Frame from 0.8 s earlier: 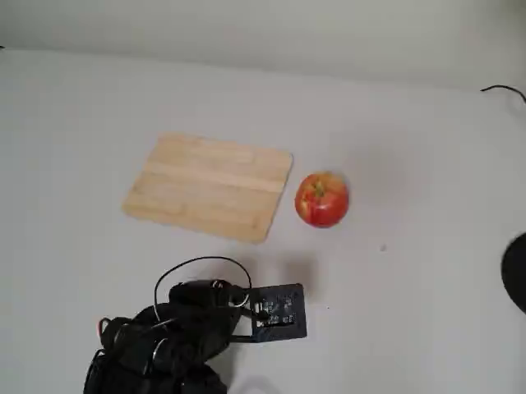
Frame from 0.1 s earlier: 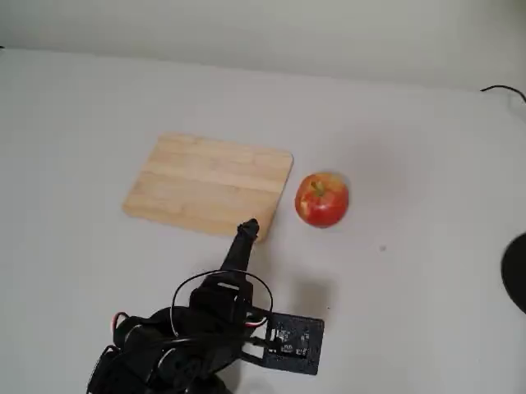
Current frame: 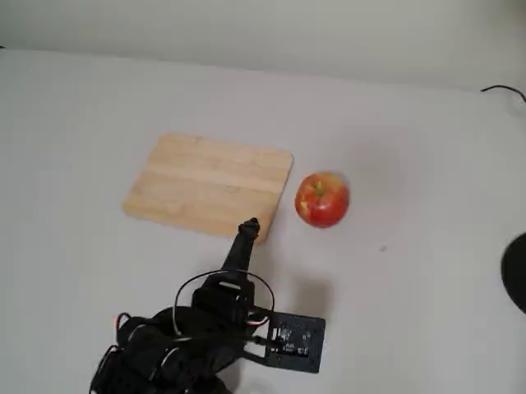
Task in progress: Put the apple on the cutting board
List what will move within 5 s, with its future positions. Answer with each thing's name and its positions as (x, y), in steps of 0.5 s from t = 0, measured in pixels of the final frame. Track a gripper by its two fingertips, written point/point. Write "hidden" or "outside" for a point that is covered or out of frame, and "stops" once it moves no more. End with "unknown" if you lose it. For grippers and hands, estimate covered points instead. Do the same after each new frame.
red apple: (322, 199) (322, 199) (322, 199) (323, 198) (317, 189) (302, 168) (238, 165) (195, 164) (195, 169) (196, 175) (196, 175)
black robot gripper: (254, 220)/(224, 318) (262, 175)/(239, 270) (285, 146)/(269, 233) (321, 154)/(307, 220) (324, 162)/(311, 211) (307, 145)/(295, 192) (239, 141)/(234, 190) (193, 140)/(193, 190) (192, 144)/(194, 195) (191, 138)/(197, 198) (186, 103)/(199, 189)

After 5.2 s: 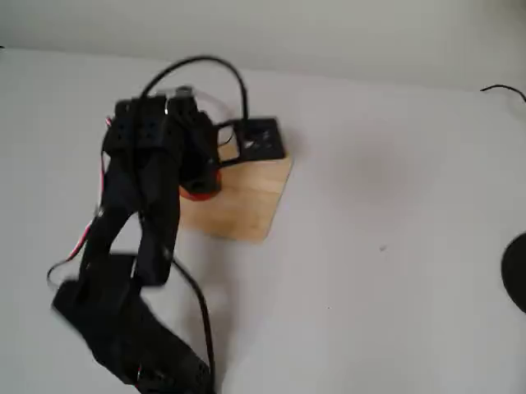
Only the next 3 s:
black robot gripper: (184, 89)/(200, 185) (200, 230)/(204, 265) (217, 299)/(215, 308) (225, 308)/(223, 316) stops

